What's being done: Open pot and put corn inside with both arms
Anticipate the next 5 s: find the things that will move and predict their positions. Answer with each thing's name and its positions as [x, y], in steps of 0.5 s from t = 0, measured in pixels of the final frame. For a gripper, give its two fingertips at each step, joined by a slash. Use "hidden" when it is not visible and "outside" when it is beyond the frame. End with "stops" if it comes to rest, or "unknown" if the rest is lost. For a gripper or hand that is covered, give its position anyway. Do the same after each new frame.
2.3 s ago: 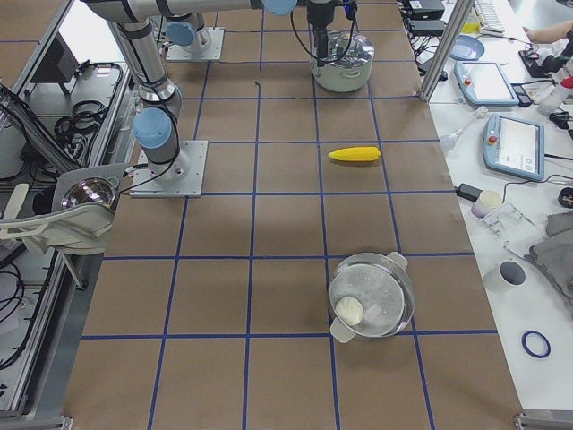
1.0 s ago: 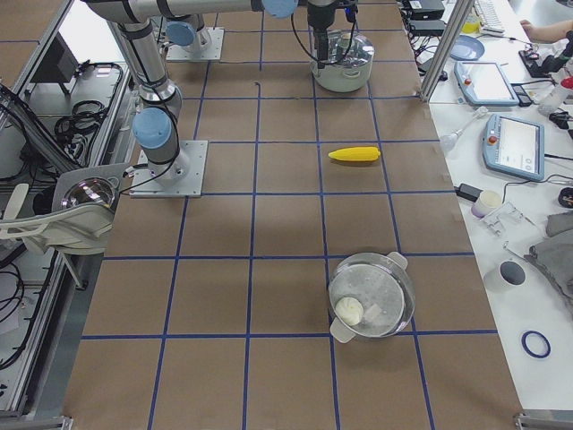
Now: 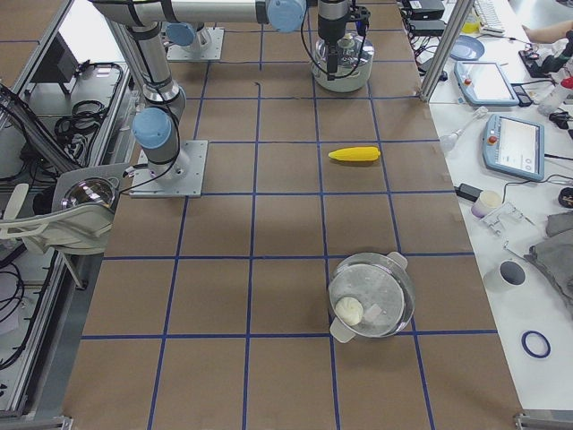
yellow corn cob: [355, 154] [355, 154] [355, 154] [355, 154] [355, 154] [355, 154] [356, 153] [359, 131] [362, 110] [353, 71] [342, 33]
glass pot lid: [345, 47] [345, 47] [345, 47] [345, 47] [345, 47] [345, 47] [345, 44] [338, 28] [331, 13] [323, 17] [316, 25]
right gripper: [331, 80]/[331, 74] [346, 96]/[346, 89] [358, 114]/[357, 106] [365, 137]/[364, 128] [366, 152]/[365, 142] [365, 160]/[364, 150] [366, 159]/[365, 150] [368, 136]/[367, 127] [370, 114]/[369, 105] [361, 75]/[360, 67] [350, 36]/[349, 29]
left gripper: outside outside outside [355, 32]/[348, 22] [353, 37]/[348, 29] [349, 43]/[347, 37] [349, 38]/[347, 33] [341, 23]/[339, 19] [333, 8]/[331, 4] [325, 12]/[323, 8] [317, 22]/[316, 16]

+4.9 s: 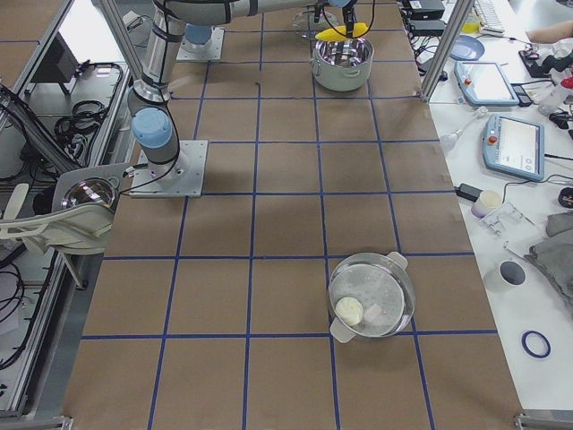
yellow corn cob: [342, 32] [341, 38] [340, 44] [342, 50] [343, 56] [345, 61] stops
right gripper: [350, 36]/[349, 29] [348, 42]/[348, 35] [347, 48]/[346, 41] [350, 48]/[349, 41] [355, 47]/[354, 40] [357, 47]/[355, 41] [348, 55]/[347, 48] [339, 62]/[338, 56] [330, 69]/[329, 63] [328, 72]/[328, 66] [326, 74]/[326, 68]

